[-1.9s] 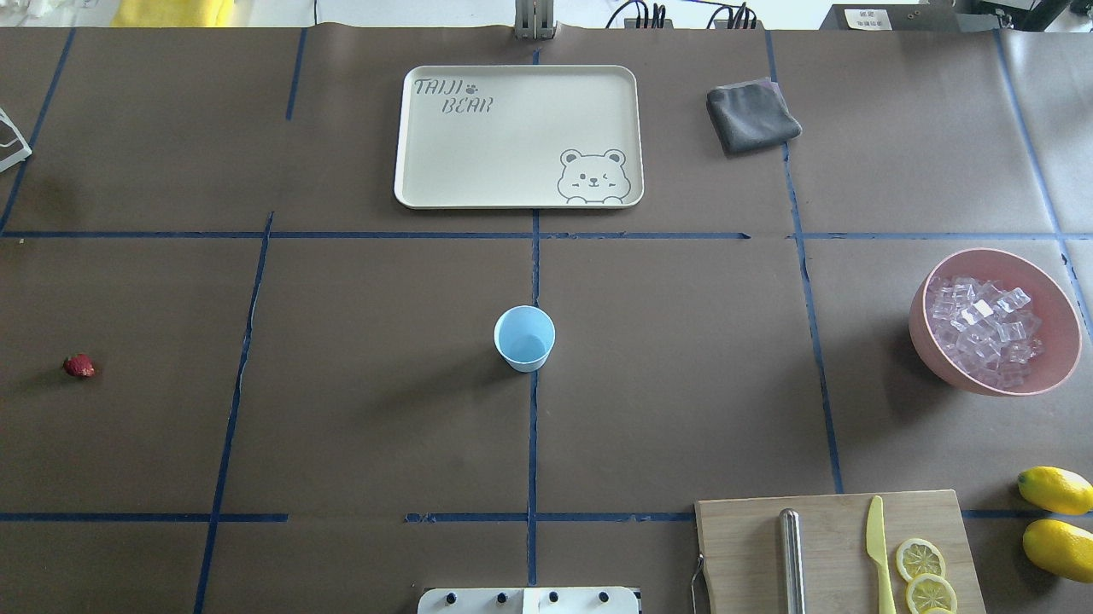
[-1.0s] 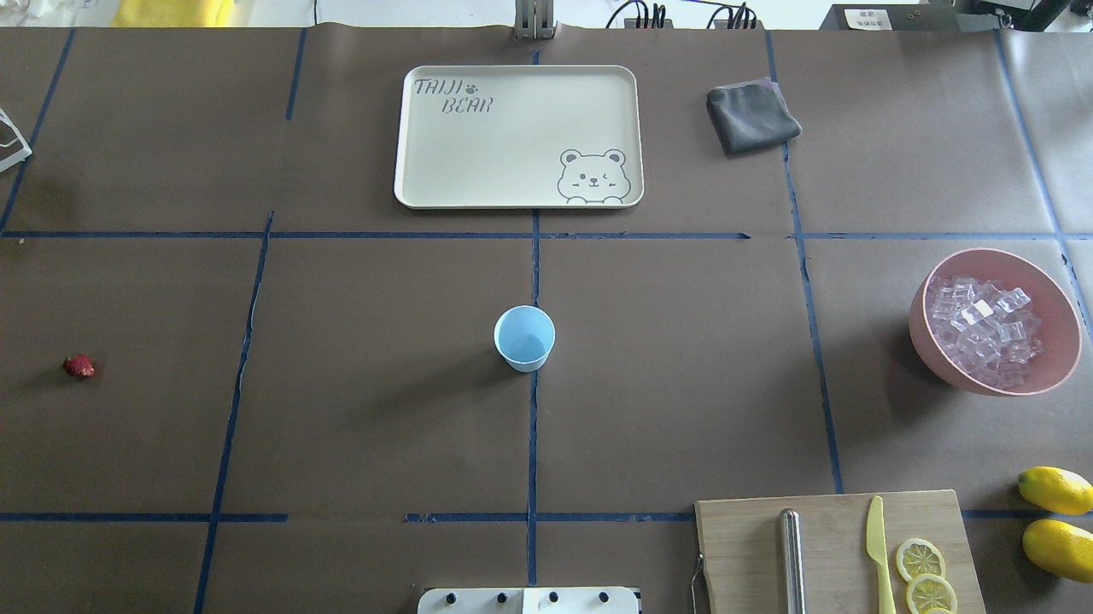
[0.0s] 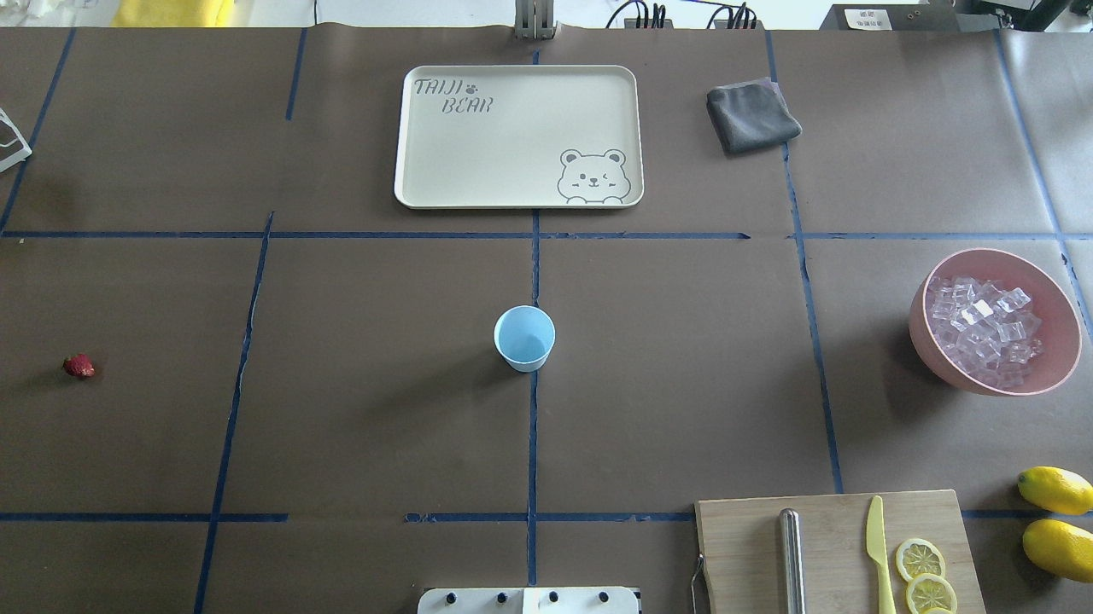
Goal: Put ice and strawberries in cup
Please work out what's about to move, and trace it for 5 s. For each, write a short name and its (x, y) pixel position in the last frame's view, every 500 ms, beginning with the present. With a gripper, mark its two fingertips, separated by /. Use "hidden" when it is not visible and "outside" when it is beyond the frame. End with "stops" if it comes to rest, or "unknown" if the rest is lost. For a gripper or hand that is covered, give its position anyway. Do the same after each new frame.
robot's right gripper: outside outside (1090, 255)/outside (1053, 277)/(1089, 257) (1011, 286)/(1042, 267) (1004, 287)/(1034, 270) (1002, 293)/(1031, 277) (995, 303)/(1023, 286) (998, 309)/(1026, 292) (1001, 311)/(1028, 295) (1006, 307)/(1020, 300)

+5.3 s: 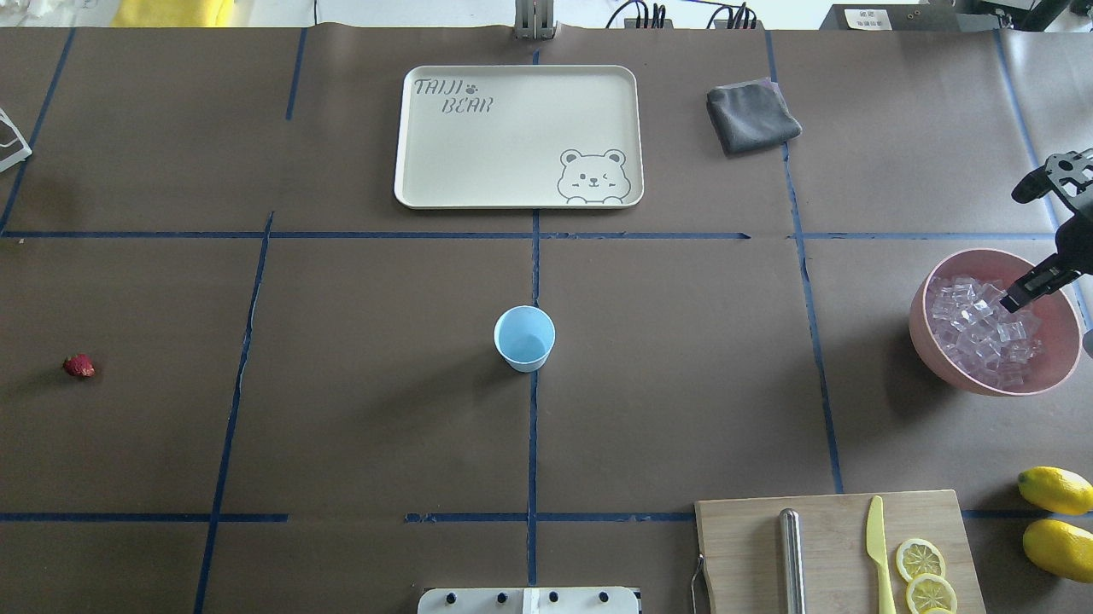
clear ice cube: (1011, 307) (1021, 280) (979, 237) (808, 230) (658, 269) (587, 298) (527, 323) (529, 333) (535, 346) stops
robot's right gripper: (1008, 305)/(1019, 299) (1032, 282)/(1045, 275) (991, 229)/(1004, 223) (792, 222)/(808, 219) (615, 278)/(631, 277) (542, 314)/(558, 313) (517, 321)/(533, 320) (502, 321)/(540, 318) (489, 309)/(561, 306) (557, 275)/(637, 275) (724, 265)/(800, 251)

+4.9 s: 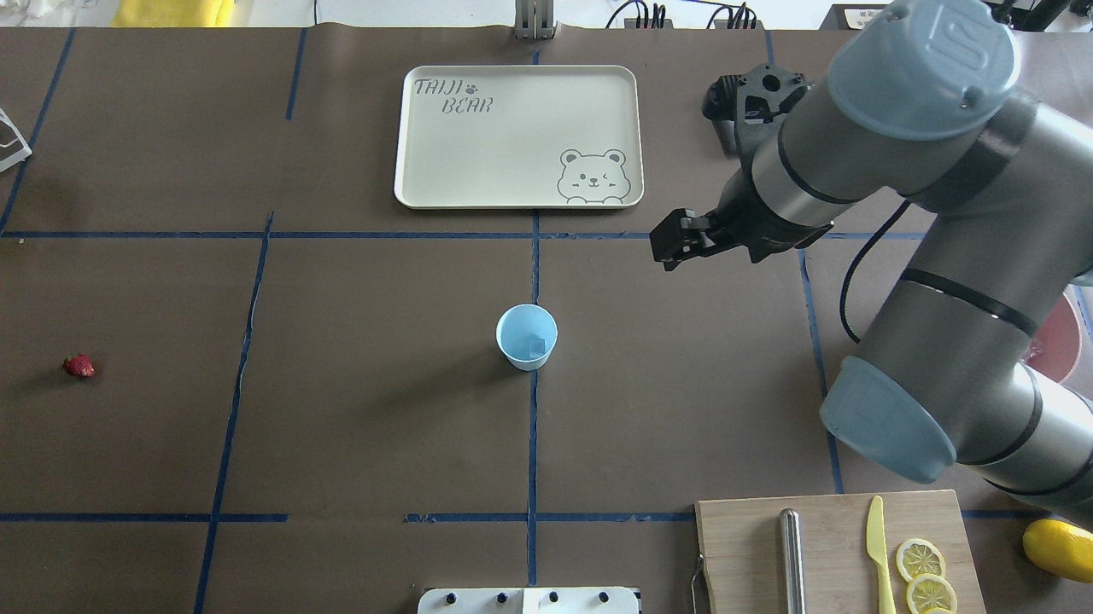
clear ice cube: hidden (1001, 339) (1001, 339) (1001, 339) (1001, 339) (1001, 339) (1001, 339) (1001, 339) (1002, 339) (1005, 339) (1027, 337)
robot's right gripper: (674, 262)/(753, 254) (854, 282)/(927, 259) (998, 317)/(1064, 283) (1012, 329)/(1071, 296) (1005, 338)/(1062, 306) (994, 341)/(1045, 312) (991, 345)/(1036, 318) (994, 344)/(1029, 322) (996, 342)/(1023, 325) (1003, 339)/(1017, 329) (1019, 335)/(1032, 326)

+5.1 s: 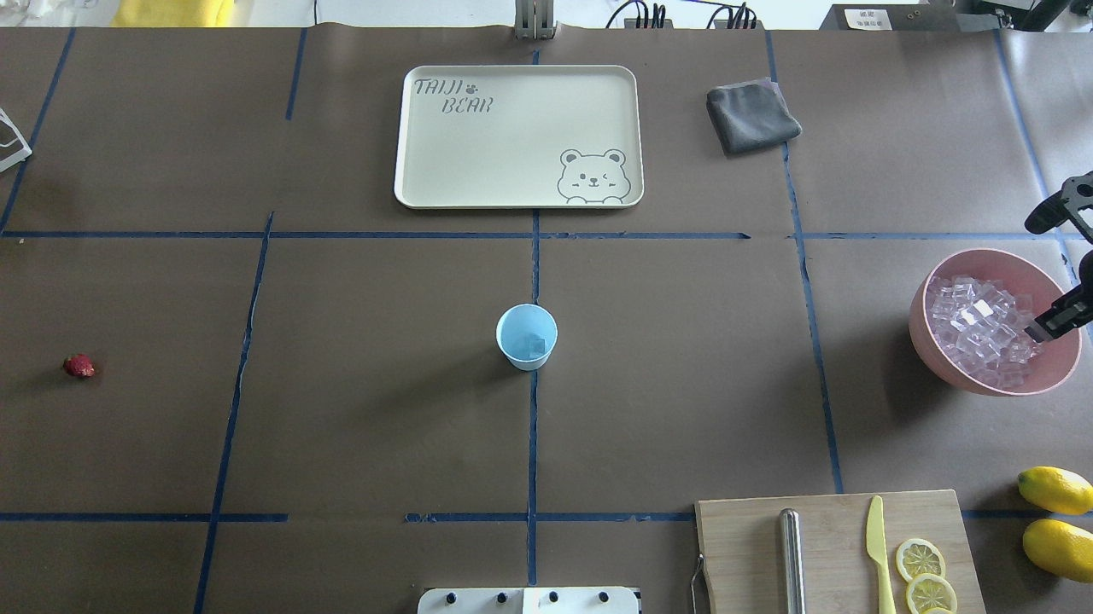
clear ice cube: (1035, 336) (978, 320) (820, 298) (673, 287) (564, 313) (530, 329) (522, 350) stops
robot's right gripper: (1031, 334)/(1045, 325) (1027, 308)/(1042, 299) (863, 253)/(878, 248) (658, 288)/(676, 285) (546, 317)/(564, 315) (517, 317)/(535, 314) (497, 315)/(559, 307) (643, 281)/(714, 266) (827, 263)/(892, 231) (963, 275)/(1015, 234) (975, 287)/(1021, 251)

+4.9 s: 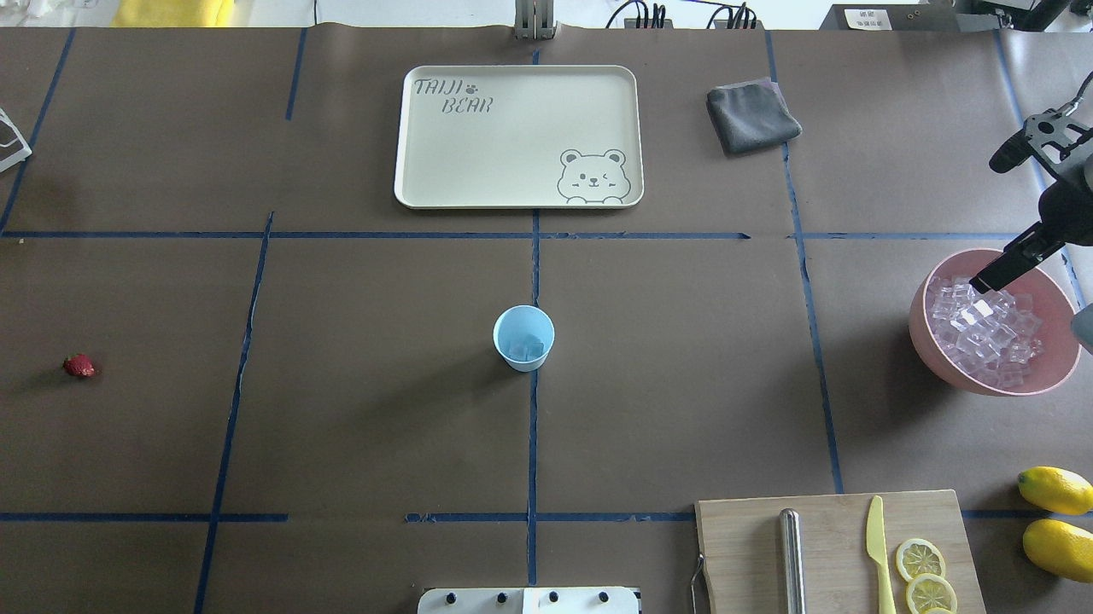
clear ice cube: (975, 314) (975, 314) (975, 314) hidden hidden (970, 317) (970, 317) (970, 317) (980, 306) (961, 287) (902, 258)
robot's left gripper: outside outside outside outside outside outside outside outside outside outside outside/(23, 301)
robot's right gripper: (977, 286)/(1023, 248) (967, 301)/(1011, 268) (955, 319)/(997, 289) (958, 330)/(998, 303) (959, 329)/(990, 308) (957, 326)/(987, 306) (960, 325)/(985, 308) (967, 320)/(978, 312) (977, 306)/(990, 298) (971, 286)/(985, 279) (893, 255)/(909, 251)

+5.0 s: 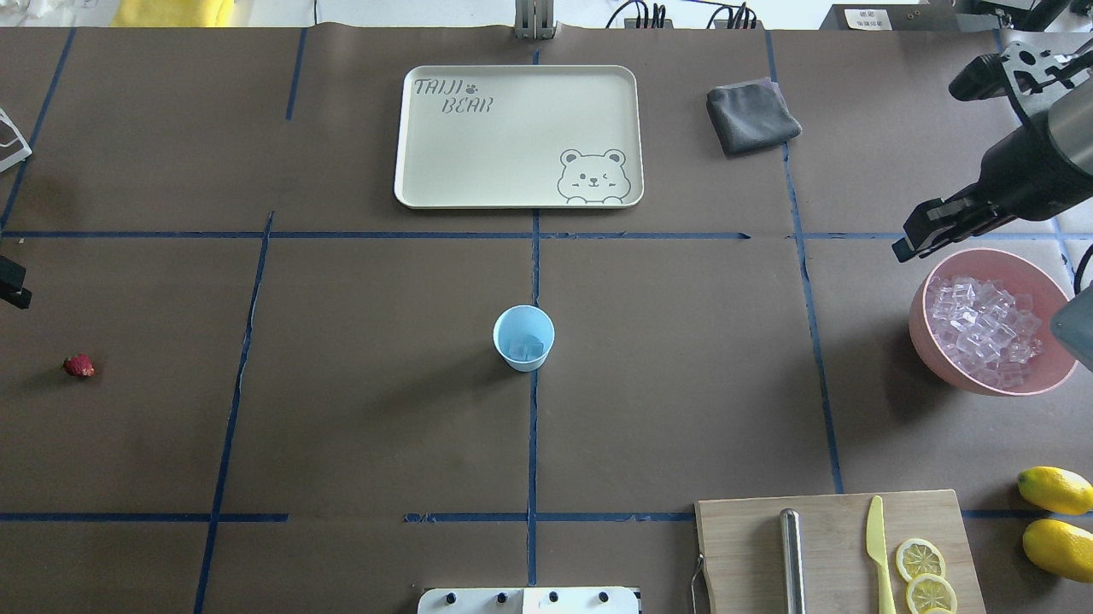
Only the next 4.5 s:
clear ice cube: (902, 258) (758, 275) hidden hidden hidden (516, 334) (519, 341) stops
robot's left gripper: outside/(23, 301) outside/(46, 312) outside/(48, 311) outside/(48, 310) outside/(49, 309) outside/(49, 309) outside/(50, 309) outside/(65, 322) (19, 331)/(90, 327) (25, 348)/(94, 344)
robot's right gripper: (892, 254)/(907, 251) (724, 279)/(741, 278) (613, 317)/(632, 315) (528, 319)/(545, 319) (504, 320)/(521, 319) (513, 324)/(530, 323) (491, 319)/(547, 317) (539, 280)/(613, 278) (655, 245)/(729, 235) (751, 220)/(820, 202)

